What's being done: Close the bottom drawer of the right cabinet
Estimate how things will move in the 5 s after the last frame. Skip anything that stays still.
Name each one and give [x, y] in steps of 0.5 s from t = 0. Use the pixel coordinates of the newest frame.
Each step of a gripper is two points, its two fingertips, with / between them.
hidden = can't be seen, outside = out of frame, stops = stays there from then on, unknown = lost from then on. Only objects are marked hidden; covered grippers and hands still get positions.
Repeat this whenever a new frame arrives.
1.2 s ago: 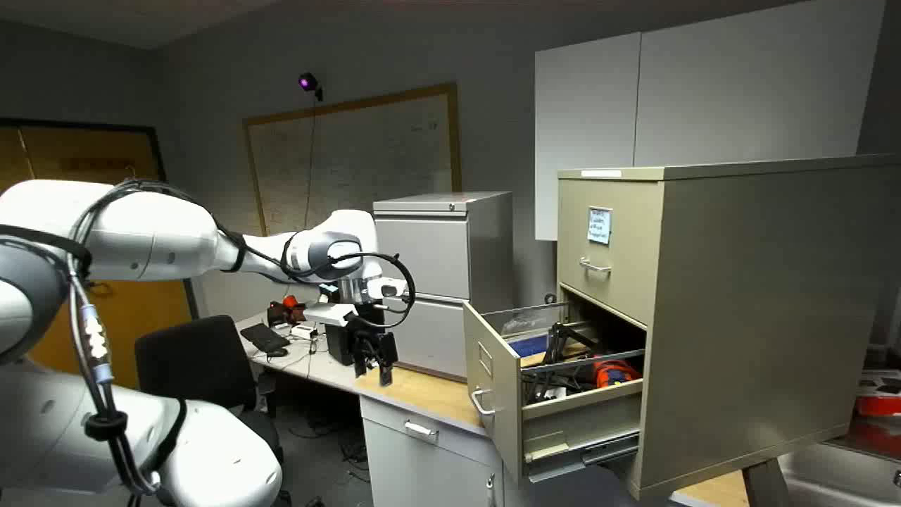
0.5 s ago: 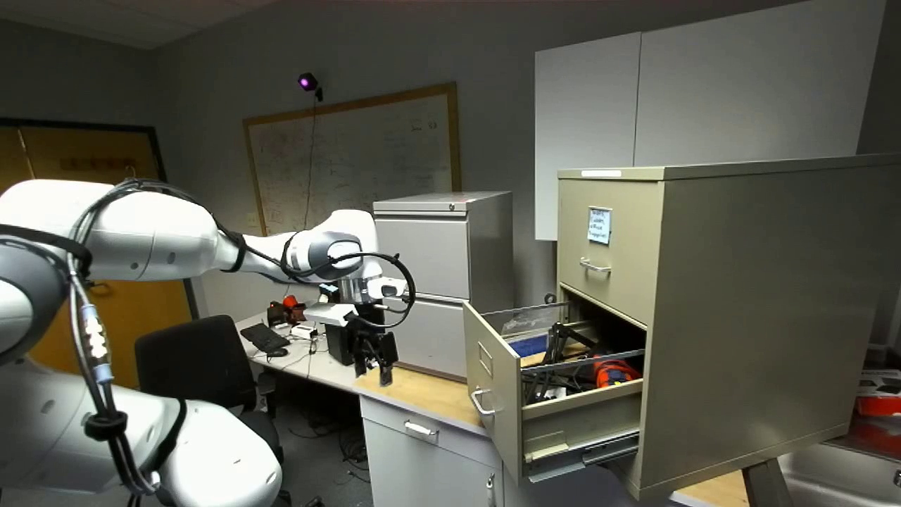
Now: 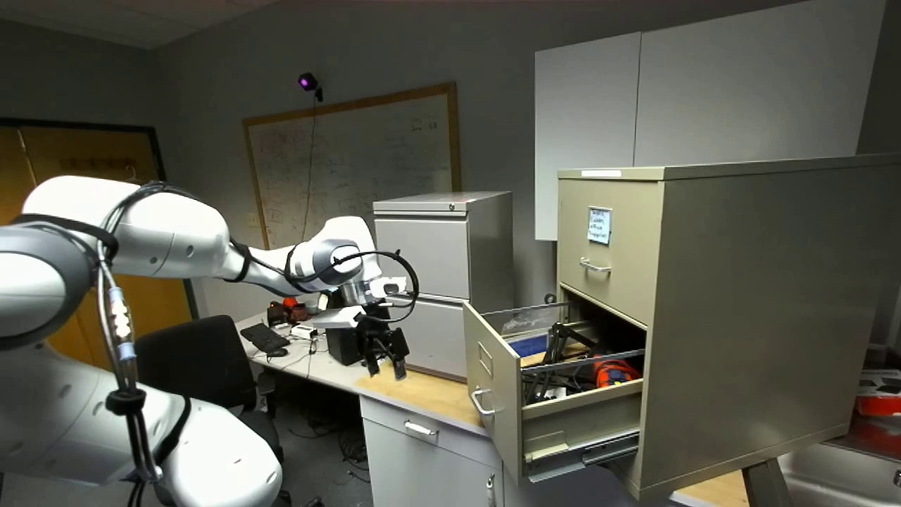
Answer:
beige metal file drawer: [552, 387] [552, 387] [552, 387] [554, 386] [565, 381] [579, 375] [594, 368] stops
gripper: [402, 377]/[377, 374] [404, 375]/[389, 377] [419, 369]/[418, 369] [461, 336]/[461, 336] [500, 327]/[500, 327] [542, 329]/[542, 329] [572, 310]/[572, 310] [594, 284]/[594, 285] [594, 285]/[594, 285] [581, 293]/[581, 293] [574, 291]/[574, 290]

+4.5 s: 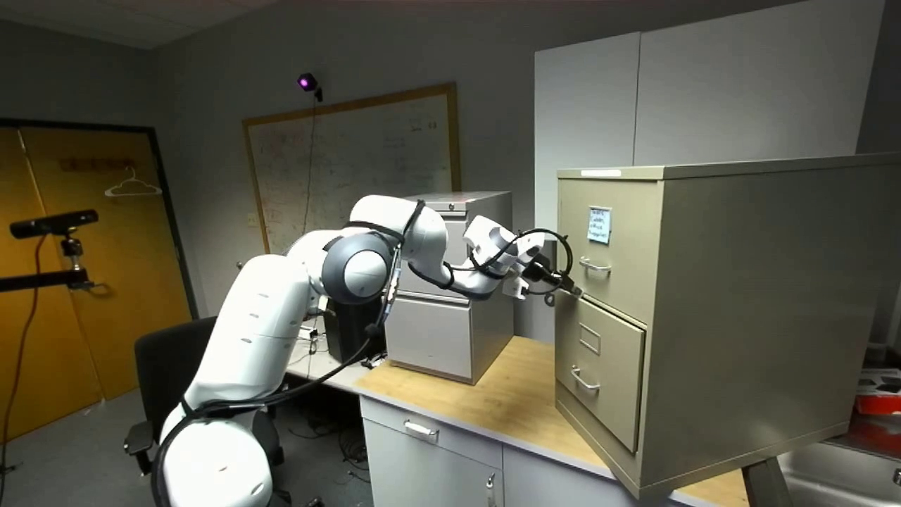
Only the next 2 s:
gripper: [581, 293]/[581, 293] [575, 291]/[575, 291] [531, 330]/[531, 330] [516, 369]/[516, 368] [558, 335]/[558, 335]

